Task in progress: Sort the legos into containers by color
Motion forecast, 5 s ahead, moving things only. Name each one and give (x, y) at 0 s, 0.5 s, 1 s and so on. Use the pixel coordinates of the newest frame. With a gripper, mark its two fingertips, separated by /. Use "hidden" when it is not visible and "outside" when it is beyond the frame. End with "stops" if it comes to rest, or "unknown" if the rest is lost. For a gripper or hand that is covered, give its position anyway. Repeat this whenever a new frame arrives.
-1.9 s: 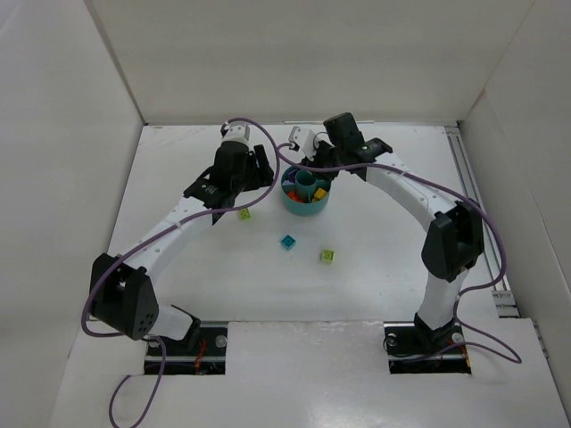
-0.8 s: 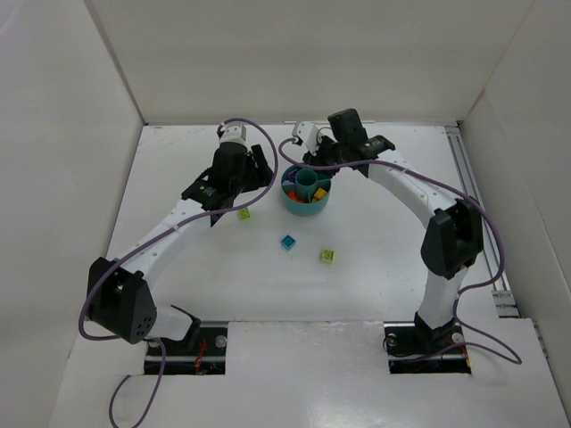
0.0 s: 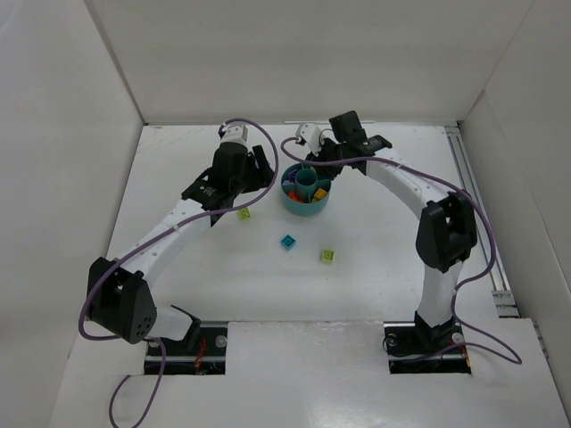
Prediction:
robot's left gripper: (253, 176)/(271, 173) (255, 177)/(273, 173) (257, 178)/(275, 174) (257, 181)/(275, 178) (257, 180)/(275, 177) (257, 180)/(275, 177) (260, 183)/(278, 179) (260, 182)/(278, 178) (256, 183)/(273, 178) (254, 186)/(272, 182) (253, 188)/(271, 184)
robot's right gripper: (319, 172)/(323, 164) (321, 171)/(326, 162) (320, 169)/(324, 162) (339, 161)/(350, 148) (351, 138)/(374, 129) (351, 130)/(375, 128) (360, 130)/(370, 130) (361, 134)/(369, 133) (338, 141)/(345, 135) (312, 164)/(317, 157) (312, 165)/(317, 158)

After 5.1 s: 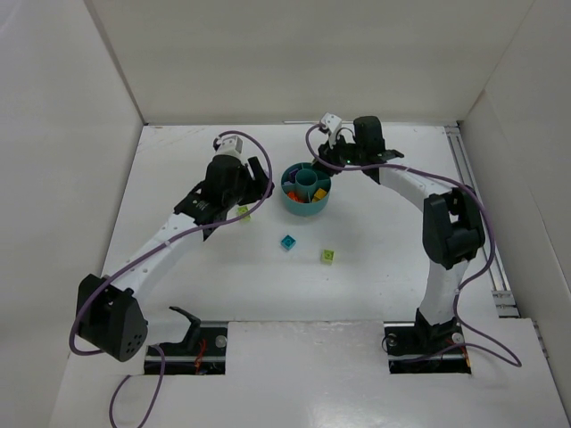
lavender lego: (265, 176) (277, 180) (289, 186) hidden hidden hidden (325, 152) (302, 135) hidden hidden hidden
robot's left gripper: (253, 188)/(271, 184) (254, 187)/(271, 183) (278, 192)/(293, 200) (294, 198)/(310, 210) (293, 186)/(310, 199) (295, 186)/(312, 198) (275, 197)/(293, 205) (233, 176)/(248, 171) (237, 180)/(252, 175) stops
robot's right gripper: (312, 166)/(317, 159) (310, 170)/(319, 157) (316, 178)/(322, 160) (313, 189)/(316, 179) (306, 191)/(307, 186) (304, 186)/(305, 184) (323, 157)/(325, 155) (298, 134)/(302, 125) (286, 160)/(289, 149) (290, 176)/(291, 166) (290, 179)/(291, 168)

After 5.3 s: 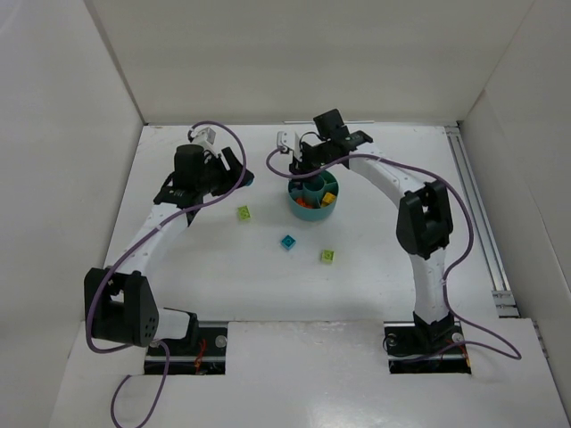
teal lego: (247, 180) (248, 181) (267, 181) hidden hidden hidden hidden hidden hidden hidden (313, 186)
robot's left gripper: (236, 180)/(251, 175) (238, 181)/(253, 176) (267, 171)/(283, 171) (297, 166)/(316, 168) (294, 178)/(313, 181) (296, 177)/(315, 180) (298, 178)/(317, 181) (299, 177)/(318, 180) (300, 178)/(321, 181) (299, 178)/(327, 183) (295, 170)/(328, 174)
robot's right gripper: (292, 180)/(293, 167) (295, 177)/(297, 159) (336, 157)/(353, 129) (372, 173)/(397, 152) (390, 175)/(417, 157) (389, 176)/(416, 158) (388, 178)/(414, 159) (388, 178)/(414, 159) (388, 178)/(414, 159) (387, 179)/(412, 160) (385, 182)/(410, 163)

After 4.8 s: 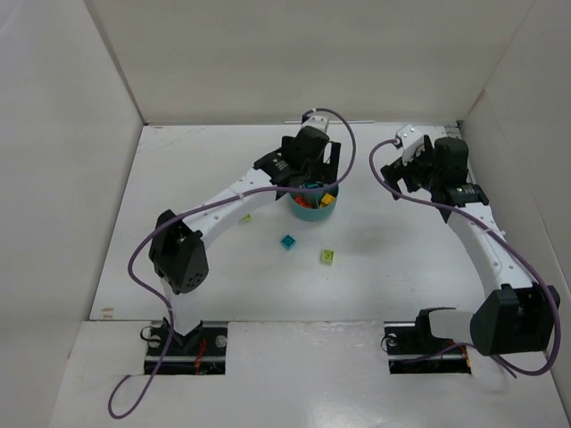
square teal lego: (288, 242) (288, 242) hidden hidden hidden hidden hidden hidden (313, 187) stops
robot's left gripper: (301, 167)/(332, 173) (274, 212)/(306, 217) (278, 245)/(304, 251) (280, 241)/(302, 245) (292, 245)/(303, 248) (308, 190)/(320, 191) (311, 181)/(322, 183) (303, 177)/(330, 182) (251, 193)/(283, 187) (239, 223)/(270, 216) (239, 221)/(270, 213)
robot's right gripper: (385, 180)/(410, 161) (384, 191)/(408, 173) (375, 205)/(397, 186) (375, 203)/(397, 183) (376, 201)/(399, 181) (378, 201)/(402, 180) (378, 201)/(402, 181) (379, 203)/(403, 183) (329, 244)/(346, 219) (316, 260)/(335, 239) (320, 259)/(331, 247)

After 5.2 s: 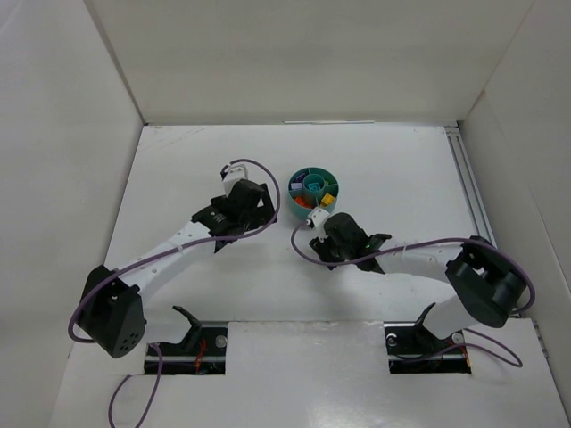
robot's left gripper: (239, 221)/(271, 213) (230, 215)/(260, 204) (228, 220)/(256, 210) (230, 219)/(258, 209) (230, 220)/(258, 211) (231, 221)/(258, 213) (235, 221)/(255, 214) (238, 215)/(246, 212) (238, 206)/(246, 203) (262, 174)/(271, 174) (316, 157)/(324, 161)
robot's right gripper: (321, 257)/(330, 248) (329, 208)/(339, 199) (323, 168)/(331, 159) (320, 175)/(328, 167) (321, 174)/(329, 166) (317, 181)/(332, 166) (327, 173)/(345, 156) (351, 188)/(372, 172) (362, 200)/(385, 184) (371, 205)/(398, 189) (383, 203)/(411, 189)

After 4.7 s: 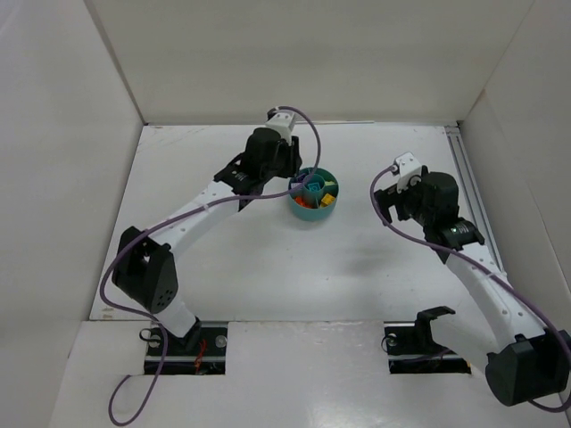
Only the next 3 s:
robot's left gripper: (291, 159)/(299, 160) (327, 164)/(334, 168) (328, 165)/(335, 169) (325, 166)/(335, 172) (313, 159)/(335, 171) (234, 181)/(266, 176) (208, 203)/(237, 189)
robot's right gripper: (377, 203)/(405, 188) (384, 204)/(412, 190) (385, 206)/(413, 192) (384, 207)/(411, 192) (385, 205)/(413, 191) (387, 205)/(416, 191) (389, 210)/(417, 198)

